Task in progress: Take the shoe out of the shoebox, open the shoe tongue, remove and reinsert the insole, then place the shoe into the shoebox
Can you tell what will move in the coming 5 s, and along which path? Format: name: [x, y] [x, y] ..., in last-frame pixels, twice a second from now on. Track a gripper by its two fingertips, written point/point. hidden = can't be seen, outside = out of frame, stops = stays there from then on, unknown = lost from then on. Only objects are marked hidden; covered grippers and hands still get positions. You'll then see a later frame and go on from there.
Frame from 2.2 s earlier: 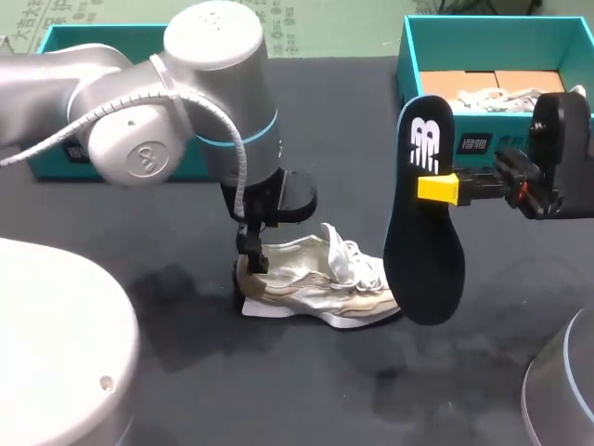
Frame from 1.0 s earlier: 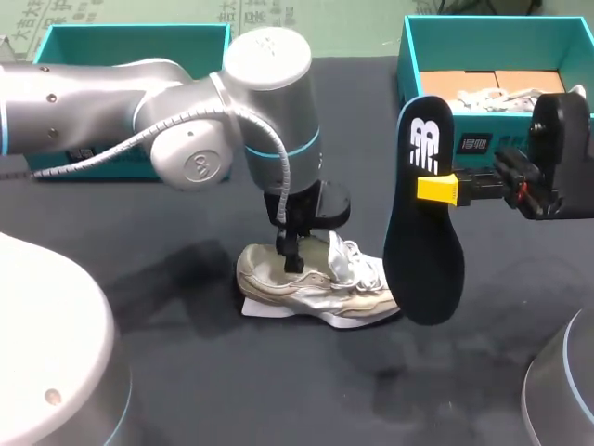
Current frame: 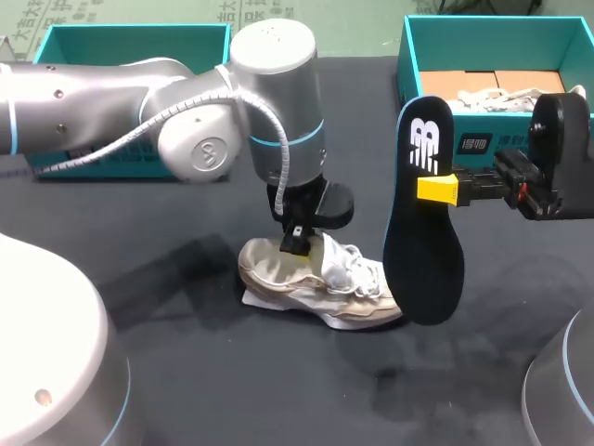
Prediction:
white and beige sneaker: [320, 282] [311, 278] [302, 274] [289, 280] [275, 288] [288, 296] [296, 299] stops
robot's left gripper: [307, 255]/[307, 257] [307, 235]/[305, 237] [297, 232]/[295, 233] [286, 235]/[283, 235] [293, 249]/[291, 249] [307, 262]/[304, 262] [317, 267]/[315, 267] [333, 267]/[317, 267] [352, 209]/[301, 216] [323, 179]/[275, 194] [336, 149]/[298, 177]

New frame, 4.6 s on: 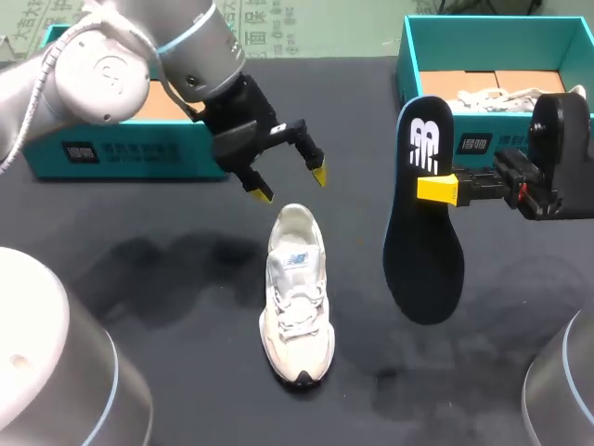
black and blue insole: [424, 216] [424, 216] [424, 216] [432, 209] [460, 183] [457, 164] [434, 150] [411, 136] [402, 137] [380, 136] [375, 134]
robot's left gripper: [321, 180]/[275, 196] [335, 139]/[300, 174] [334, 131]/[302, 170] [329, 105]/[309, 153] [338, 95]/[326, 144] [339, 97]/[328, 146] [340, 97]/[328, 146] [340, 99]/[331, 145] [350, 100]/[338, 146] [363, 104]/[352, 149] [367, 111]/[362, 135]
robot's right gripper: [418, 184]/[417, 181] [418, 184]/[417, 181] [418, 184]/[417, 181] [418, 184]/[417, 181] [463, 134]/[462, 134] [462, 115]/[460, 115] [419, 83]/[418, 85] [406, 90]/[405, 93] [394, 92]/[393, 96] [368, 93]/[368, 97] [364, 92]/[364, 96]

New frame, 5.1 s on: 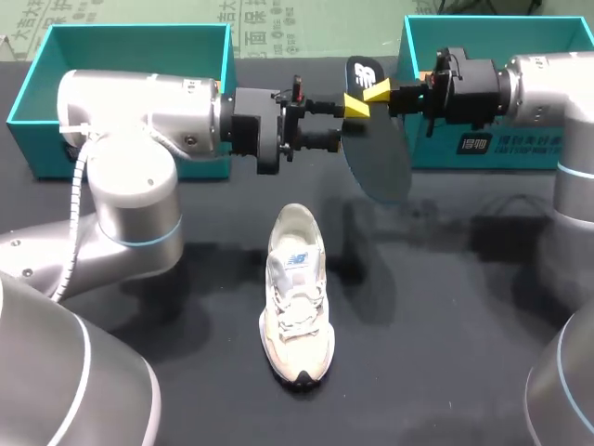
black and blue insole: [375, 134] [376, 134] [376, 128] [368, 130] [329, 127] [314, 117] [302, 95] [296, 91] [297, 96] [300, 110] [303, 132]
robot's left gripper: [370, 112]/[365, 133] [377, 117]/[375, 128] [375, 122]/[375, 125] [365, 125]/[365, 128] [329, 125]/[328, 129] [312, 117]/[312, 120] [300, 102]/[299, 105] [301, 108]/[301, 111] [303, 101]/[303, 101] [303, 104]/[302, 103] [306, 120]/[306, 118]
robot's right gripper: [364, 92]/[364, 96] [364, 92]/[364, 96] [364, 92]/[364, 96] [372, 83]/[369, 111] [388, 90]/[384, 134] stops

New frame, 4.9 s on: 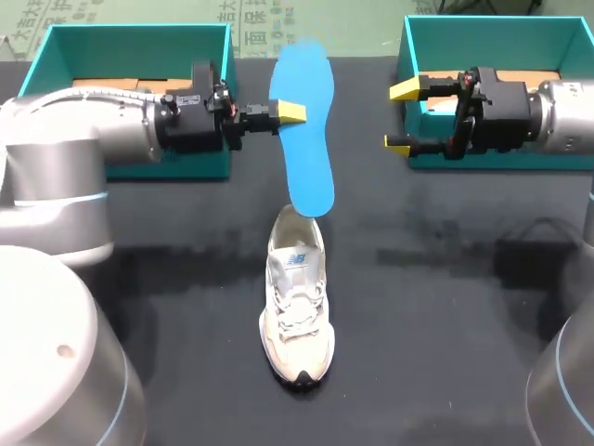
black and blue insole: [303, 125] [302, 158] [305, 166] [303, 172] [304, 174] [304, 175] [304, 175] [304, 175] [304, 175] [304, 172] [302, 159]
robot's left gripper: [307, 113]/[307, 111] [305, 140]/[305, 138] [307, 146]/[308, 144] [304, 152]/[305, 150] [306, 154]/[306, 151] [306, 154]/[306, 151] [306, 154]/[306, 151] [306, 154]/[306, 151] [306, 154]/[306, 151] [305, 152]/[306, 150] [303, 140]/[303, 138]
robot's right gripper: [390, 91]/[386, 135] [390, 91]/[386, 135] [380, 79]/[389, 124] [361, 55]/[390, 98] [334, 52]/[382, 88] [300, 64]/[360, 87] [275, 86]/[340, 95] [263, 93]/[328, 99] [297, 78]/[361, 94] [334, 72]/[391, 100] [357, 69]/[400, 109]

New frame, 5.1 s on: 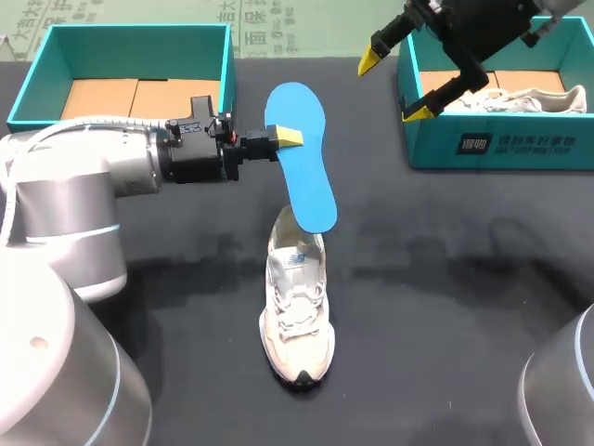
black and blue insole: [302, 156] [292, 129] [278, 108] [264, 89] [258, 76] [265, 101] [271, 124] [274, 139] [278, 138] [291, 146] [293, 142]
robot's left gripper: [303, 136]/[303, 134] [295, 118]/[295, 117] [278, 95]/[278, 95] [268, 97]/[268, 98] [267, 91]/[267, 94] [274, 111]/[274, 115] [275, 121]/[276, 125] [277, 132]/[277, 134] [280, 132]/[279, 134] [290, 137]/[290, 140] [293, 135]/[292, 137]
robot's right gripper: [361, 69]/[401, 112] [368, 78]/[391, 128] [374, 80]/[386, 132] [381, 76]/[387, 129] [382, 89]/[381, 142] [382, 97]/[380, 150] [381, 96]/[380, 150] [381, 96]/[380, 149] [382, 97]/[380, 150] [370, 110]/[370, 156] [344, 117]/[348, 160]

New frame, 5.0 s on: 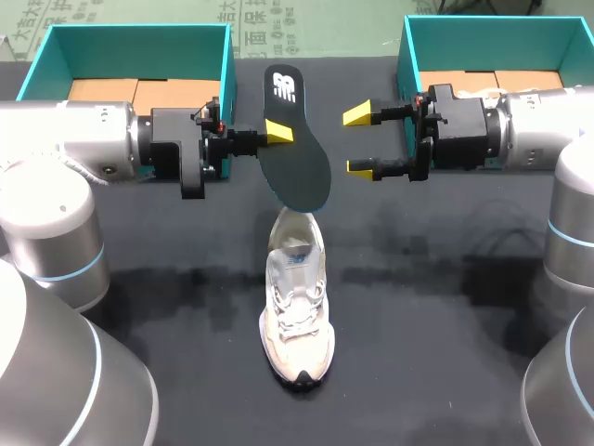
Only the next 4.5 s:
black and blue insole: [293, 142] [297, 139] [300, 135] [303, 133] [304, 135] [305, 136] [308, 139] [311, 142] [314, 148] [314, 132]
robot's left gripper: [293, 135]/[292, 137] [297, 127]/[296, 130] [303, 126]/[303, 128] [305, 126]/[305, 128] [305, 127]/[305, 129] [298, 121]/[298, 135] [260, 108]/[253, 157] [259, 120]/[251, 172] [252, 133]/[240, 191] [263, 145]/[250, 200]
robot's right gripper: [344, 117]/[348, 160] [325, 122]/[331, 163] [307, 137]/[311, 158] [298, 138]/[301, 152] [299, 143]/[300, 149] [303, 147]/[304, 150] [310, 157]/[311, 159] [310, 155]/[311, 157] [312, 163]/[313, 165] [312, 150]/[313, 151]

